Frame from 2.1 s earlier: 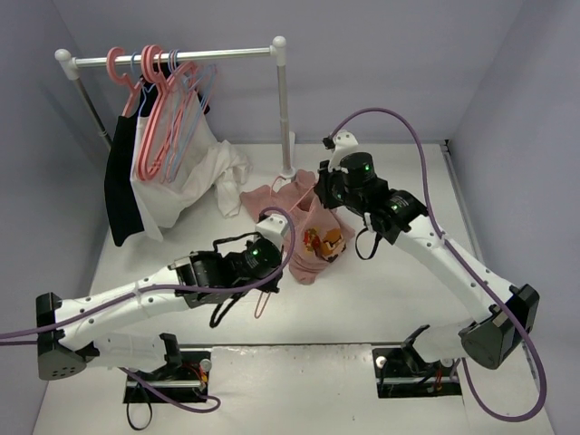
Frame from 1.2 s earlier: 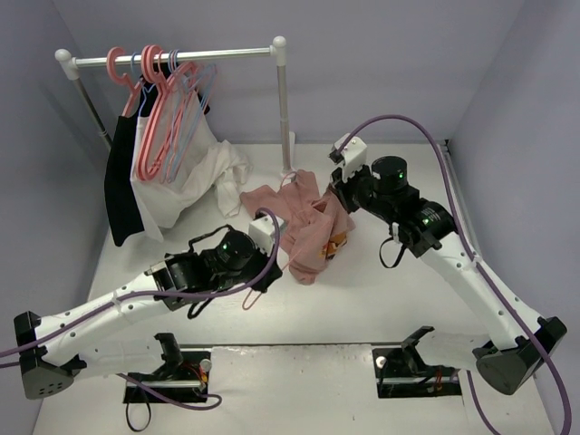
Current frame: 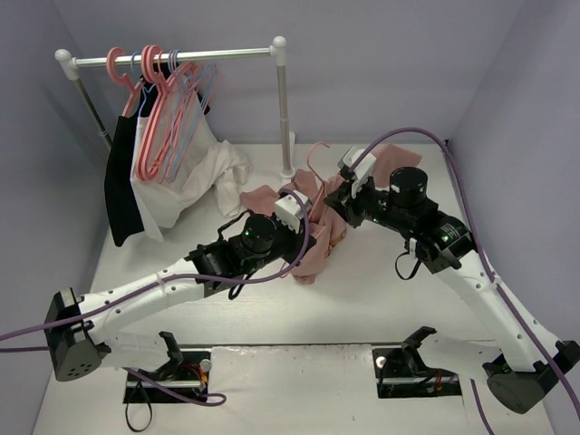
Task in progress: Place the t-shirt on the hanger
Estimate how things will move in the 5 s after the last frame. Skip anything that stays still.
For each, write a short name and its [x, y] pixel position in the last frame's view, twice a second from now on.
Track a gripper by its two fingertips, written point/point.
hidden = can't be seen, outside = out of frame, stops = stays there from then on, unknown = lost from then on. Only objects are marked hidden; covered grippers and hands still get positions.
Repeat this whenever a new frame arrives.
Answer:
pink t-shirt: [326, 208] [323, 211] [321, 216] [318, 221] [319, 222] [327, 224] [326, 226] [324, 225] [325, 226] stops
thin pink hanger: [331, 202] [329, 202] [327, 206] [325, 213] [324, 215] [323, 205] [320, 206] [319, 205] [321, 207] [330, 206] [328, 201]
robot's left gripper: [313, 238]/[313, 238] [308, 235]/[308, 235] [307, 239]/[307, 239] [301, 244]/[301, 244] [299, 244]/[299, 244] [267, 190]/[283, 202] [245, 221]/[266, 222] [278, 236]/[299, 235] [286, 229]/[307, 226] [282, 231]/[286, 230] [249, 201]/[249, 201]
robot's right gripper: [324, 199]/[324, 199] [323, 208]/[324, 206] [320, 213]/[331, 194] [335, 199]/[346, 175] [333, 205]/[333, 203] [335, 205]/[335, 205] [336, 203]/[336, 203] [336, 203]/[336, 203] [336, 207]/[336, 207] [341, 205]/[341, 205] [341, 202]/[341, 202]

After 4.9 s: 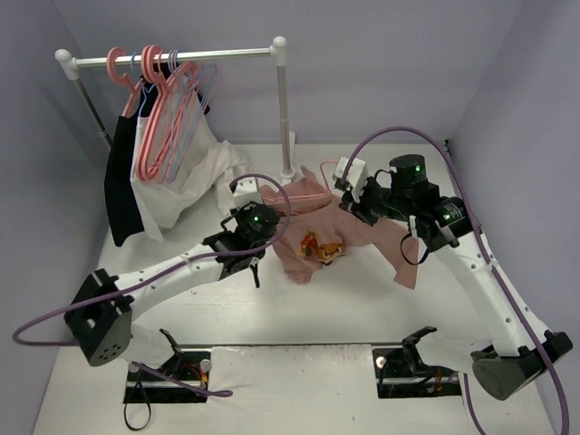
pink t-shirt: [333, 227] [314, 218] [311, 222] [308, 221] [313, 213] [336, 173] [315, 212] [321, 224] [312, 224] [302, 227] [302, 230]
thin pink hanger: [330, 204] [319, 188] [319, 191] [317, 189] [316, 178] [327, 127] [311, 178] [310, 192] [309, 191] [306, 197] [305, 201]
robot's left gripper: [258, 211]/[258, 211] [237, 170]/[237, 170] [227, 173]/[227, 173] [222, 167]/[222, 167] [240, 167]/[240, 167] [257, 128]/[257, 128] [259, 143]/[259, 143] [272, 191]/[272, 191] [260, 176]/[275, 187] [244, 170]/[255, 187] [260, 208]/[260, 208]
robot's right gripper: [341, 204]/[341, 204] [343, 197]/[343, 196] [344, 197]/[344, 197] [344, 195]/[344, 195] [336, 199]/[336, 199] [337, 124]/[337, 124] [317, 170]/[317, 170] [318, 188]/[318, 188] [320, 186]/[320, 185] [315, 193]/[315, 193] [313, 195]/[313, 194]

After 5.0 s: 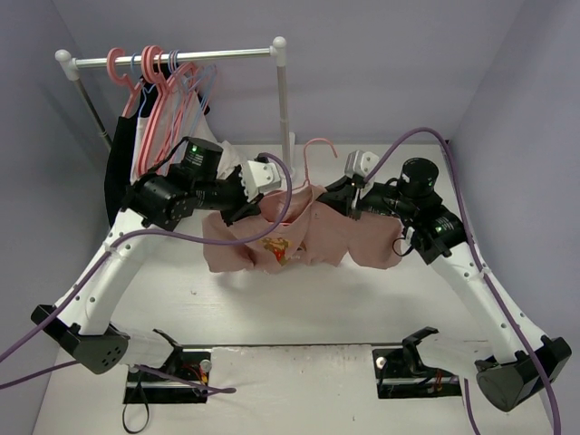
pink t-shirt: [302, 230] [302, 233] [297, 232] [283, 212] [261, 173] [205, 122] [227, 179] [228, 190] [237, 181] stops
thin pink hanger: [304, 201] [304, 203] [304, 202] [288, 167] [258, 103] [163, 56] [217, 99] [222, 103] [233, 106] [236, 112] [237, 113]
robot's left gripper: [260, 209]/[260, 209] [264, 216]/[264, 216] [271, 214]/[271, 214] [259, 200]/[259, 200] [240, 164]/[240, 164] [146, 89]/[146, 89] [206, 130]/[206, 130] [203, 125]/[203, 125] [223, 115]/[223, 115] [209, 129]/[230, 134] [114, 163]/[151, 165]
robot's right gripper: [313, 194]/[313, 194] [313, 195]/[313, 195] [312, 195]/[312, 195] [332, 193]/[341, 175] [346, 184]/[372, 154] [366, 172]/[402, 145] [356, 184]/[387, 160] [349, 197]/[378, 173] [345, 205]/[372, 182] [345, 205]/[373, 183] [373, 194]/[408, 183]

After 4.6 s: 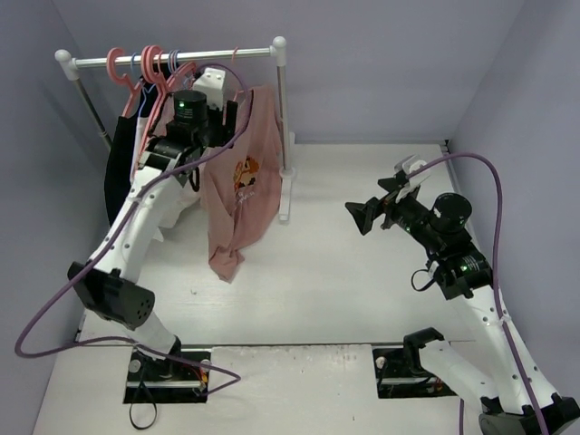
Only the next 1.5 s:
robot's left gripper: [202, 123]/[227, 127] [94, 199]/[132, 199] [124, 262]/[154, 259] [124, 265]/[154, 261]
robot's right gripper: [347, 202]/[376, 182] [381, 197]/[418, 187] [394, 218]/[431, 214] [396, 218]/[433, 216]

